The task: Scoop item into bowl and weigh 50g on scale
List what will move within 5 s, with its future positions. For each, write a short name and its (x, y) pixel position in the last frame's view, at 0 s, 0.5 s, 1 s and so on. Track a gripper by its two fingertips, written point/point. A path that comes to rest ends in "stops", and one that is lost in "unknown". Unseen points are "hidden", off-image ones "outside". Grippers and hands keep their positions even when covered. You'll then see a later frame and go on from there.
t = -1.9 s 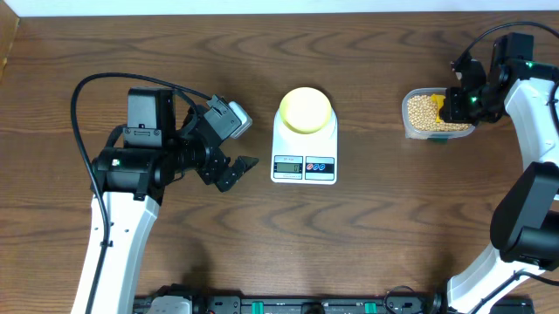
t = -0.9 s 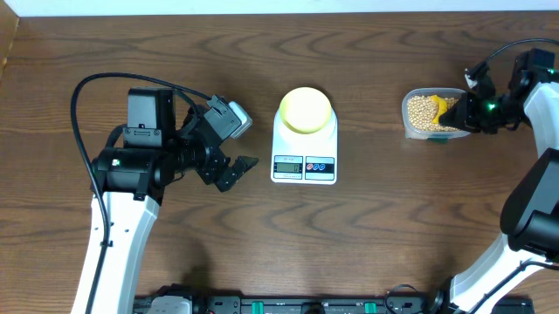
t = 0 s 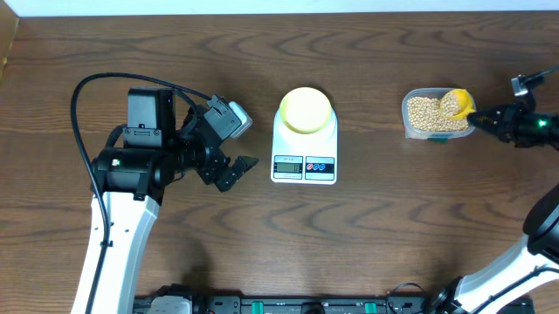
yellow measuring scoop: (458, 105) (452, 93) (407, 86) (361, 87) (333, 100) (311, 107) (306, 96) hidden hidden (417, 80) hidden
robot's right gripper: (469, 118)/(469, 118) (469, 108)/(469, 108) (417, 100)/(417, 100) (368, 98)/(368, 98) (330, 109)/(330, 109) (317, 118)/(317, 118) (313, 111)/(313, 111) (312, 112)/(312, 112) (353, 96)/(353, 96) (451, 103)/(451, 103) (457, 116)/(457, 116)

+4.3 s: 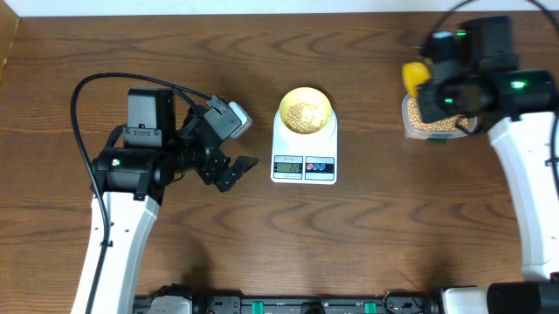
yellow measuring scoop: (417, 80) hidden hidden hidden hidden hidden (432, 109) (432, 112) stops
robot's right gripper: (424, 97)/(424, 97) (455, 114)/(455, 114) (461, 116)/(461, 116) (456, 122)/(456, 122) (444, 122)/(444, 122) (436, 121)/(436, 121) (438, 122)/(438, 122) (437, 123)/(437, 123) (442, 125)/(442, 125) (439, 129)/(439, 129) (443, 129)/(443, 129)

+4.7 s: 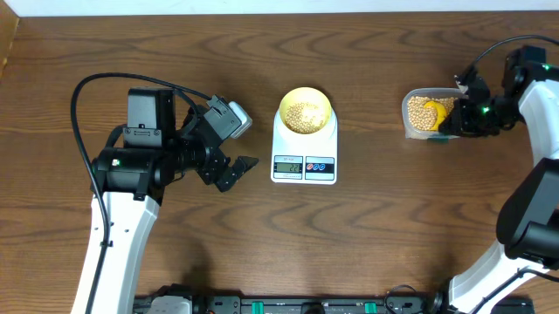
yellow measuring scoop: (434, 115) (434, 115) (433, 116) (434, 117) (435, 117) (434, 117) (433, 117) (445, 116) (451, 113) (450, 109) (433, 108)
robot's right gripper: (441, 129)/(441, 129) (443, 129)/(443, 129) (440, 130)/(440, 130) (444, 131)/(444, 131) (443, 131)/(443, 131) (443, 131)/(443, 131) (442, 130)/(442, 130) (445, 129)/(445, 129) (465, 129)/(465, 129) (460, 126)/(460, 126) (447, 125)/(447, 125)

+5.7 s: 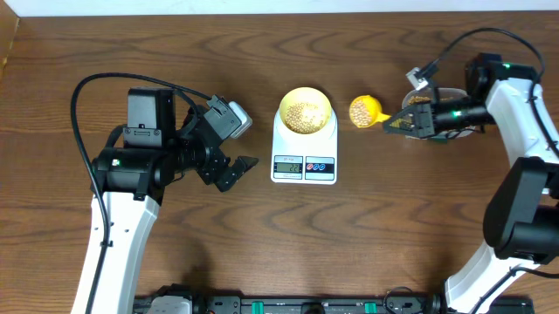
yellow measuring scoop: (369, 113) (330, 110) (310, 107) stops
robot's right gripper: (384, 126)/(384, 126) (347, 122)/(347, 122) (323, 119)/(323, 119) (317, 114)/(317, 114) (319, 114)/(319, 114) (321, 115)/(321, 115) stops

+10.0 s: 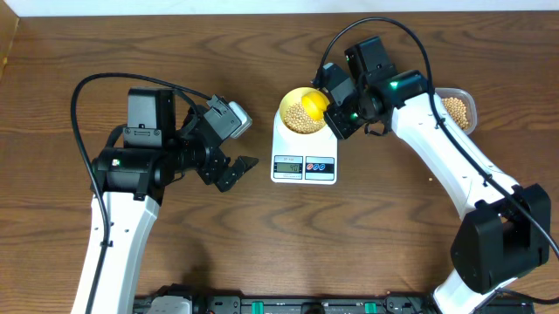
yellow measuring scoop: (316, 106) (317, 99) (342, 87) (369, 81) (390, 80) (404, 79) (416, 81) (422, 83) (427, 85) (430, 88) (432, 90)
robot's right gripper: (327, 119)/(327, 119) (331, 113)/(331, 113) (356, 103)/(356, 103) (381, 97)/(381, 97) (401, 97)/(401, 97) (414, 96)/(414, 96) (424, 97)/(424, 97) (430, 100)/(430, 100) (435, 101)/(435, 101) (438, 104)/(438, 104) (440, 108)/(440, 108)

